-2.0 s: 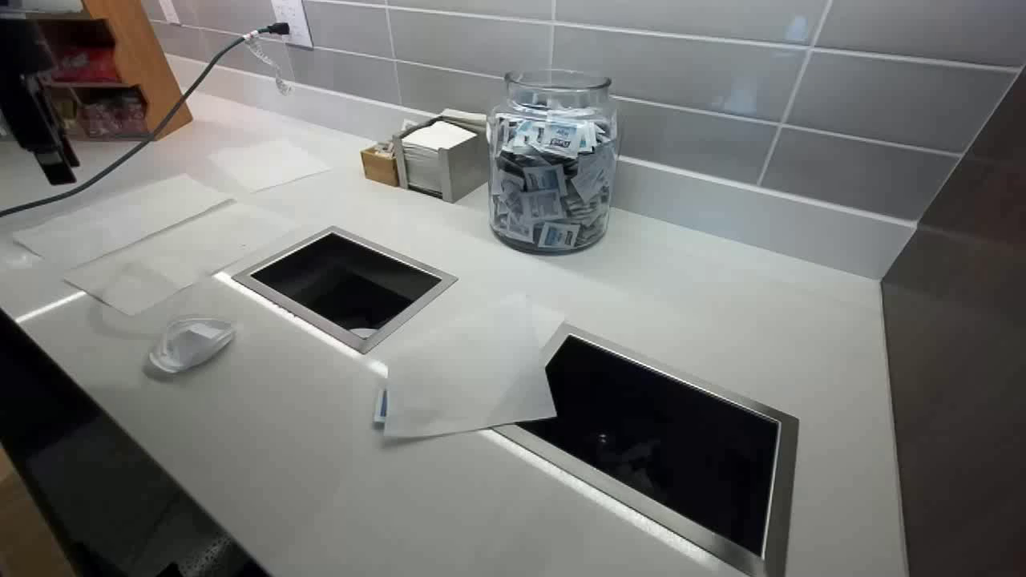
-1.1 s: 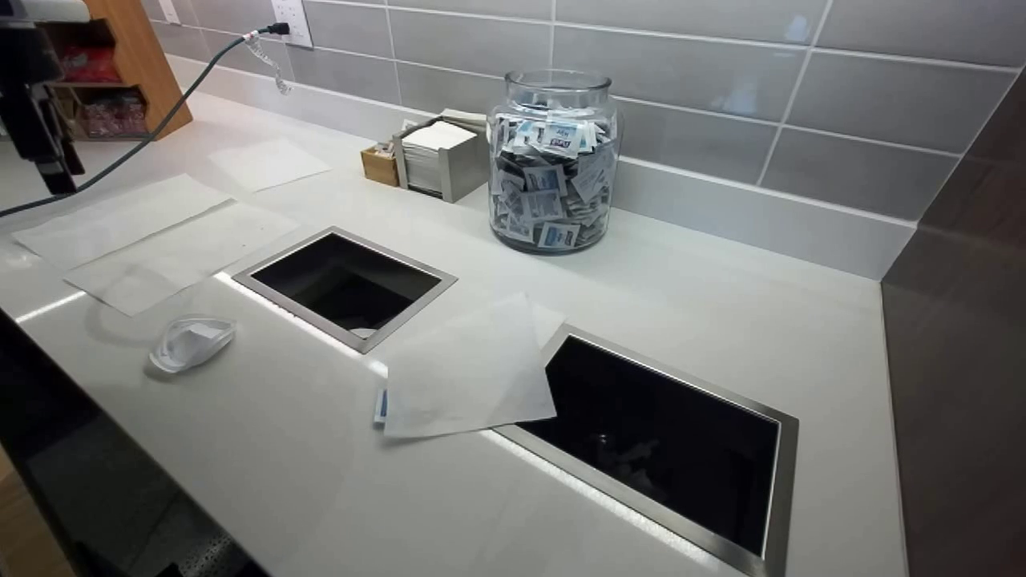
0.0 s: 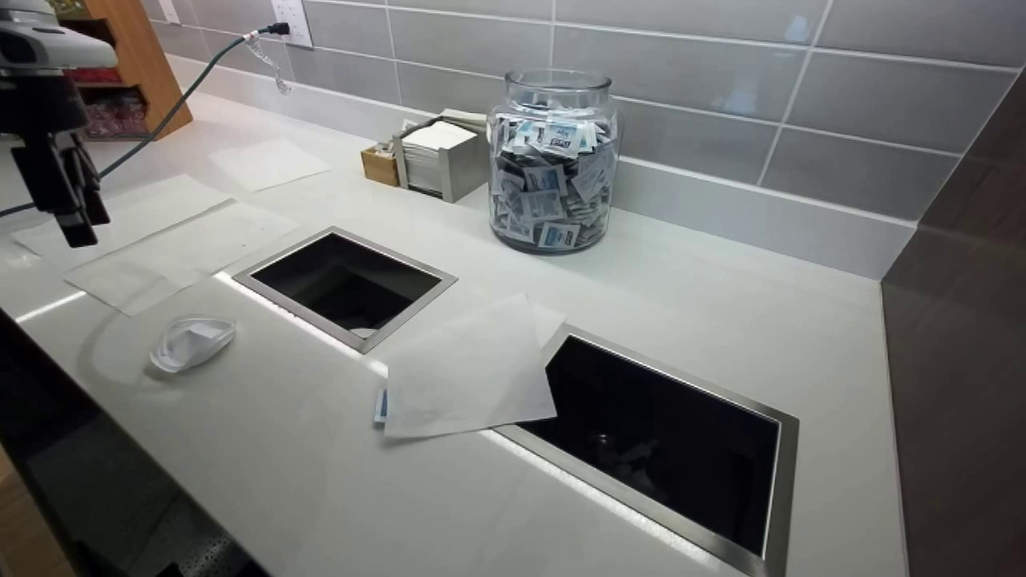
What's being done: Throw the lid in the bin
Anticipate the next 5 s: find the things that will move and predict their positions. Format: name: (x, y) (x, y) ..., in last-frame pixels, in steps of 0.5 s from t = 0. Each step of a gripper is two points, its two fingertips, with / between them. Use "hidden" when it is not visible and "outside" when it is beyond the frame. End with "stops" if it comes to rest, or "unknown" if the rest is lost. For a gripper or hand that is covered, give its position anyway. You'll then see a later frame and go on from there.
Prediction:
white plastic cup lid: (192, 345) (192, 345) (192, 345) (190, 339) (183, 346) (175, 366) (172, 379) stops
gripper: (88, 245)/(99, 226) (141, 295)/(143, 273) (205, 313)/(184, 297) (216, 344)/(183, 327) (218, 351)/(179, 337) (212, 341)/(194, 337) (203, 340)/(200, 339) (212, 343)/(186, 333) (155, 337)/(134, 321) (139, 344)/(136, 330) (167, 356)/(162, 339)

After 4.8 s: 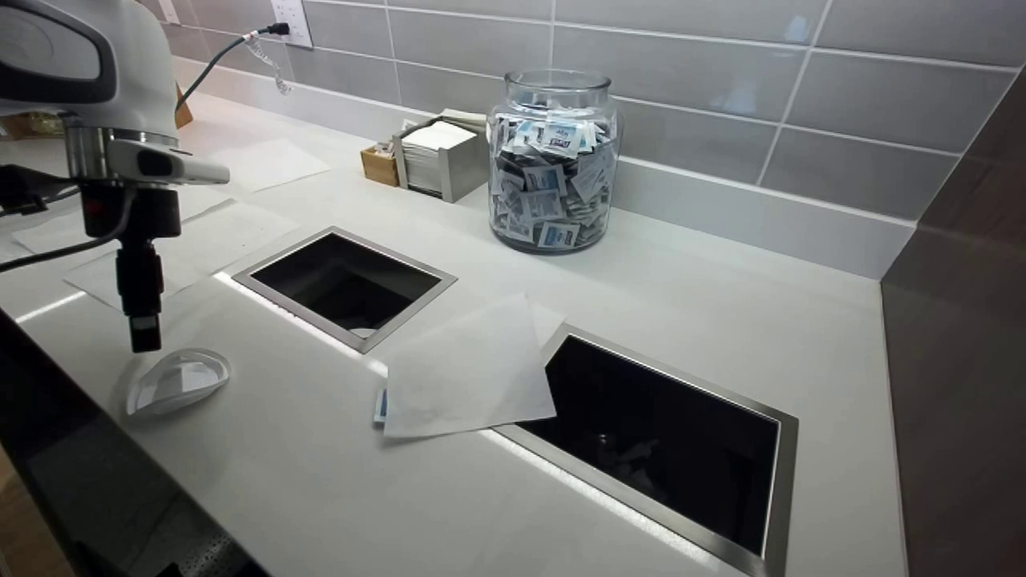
white plastic cup lid: (178, 381) (178, 381) (180, 380) (207, 339) (234, 299) (259, 262) (246, 272) (235, 280) (250, 279) (268, 270) (279, 246)
gripper: (153, 352)/(150, 336) (180, 367)/(173, 348) (187, 373)/(184, 364) (192, 369)/(191, 367) (228, 316)/(227, 314) (249, 251)/(247, 248) (222, 261)/(219, 258) (227, 278)/(225, 275) (229, 278)/(227, 275) (261, 259)/(258, 256) (273, 233)/(271, 231)

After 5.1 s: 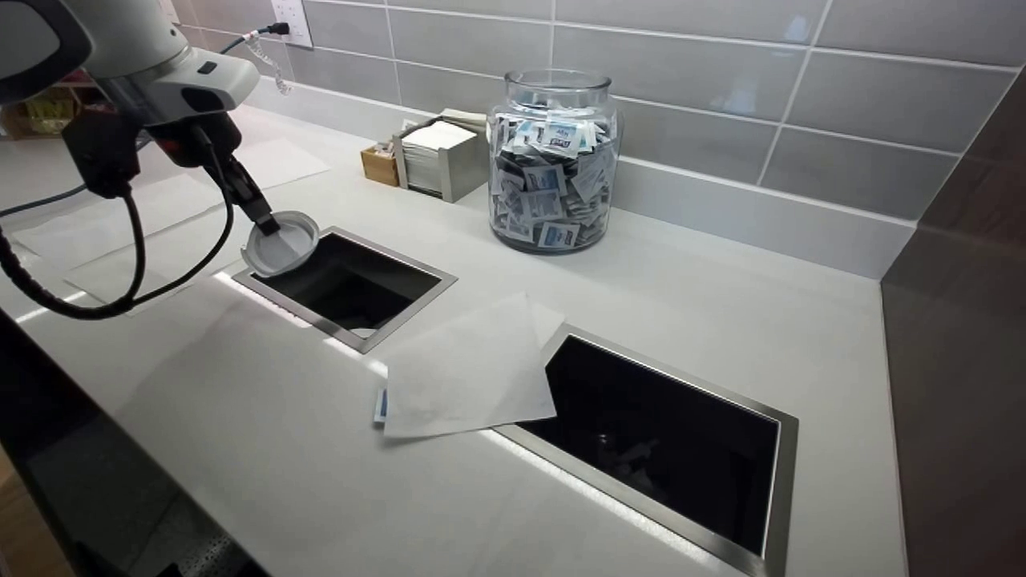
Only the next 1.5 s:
white plastic cup lid: (281, 244) (359, 317) hidden hidden
gripper: (273, 232)/(271, 229) (286, 226)/(274, 216) (289, 225)/(264, 199) (269, 216)/(253, 183)

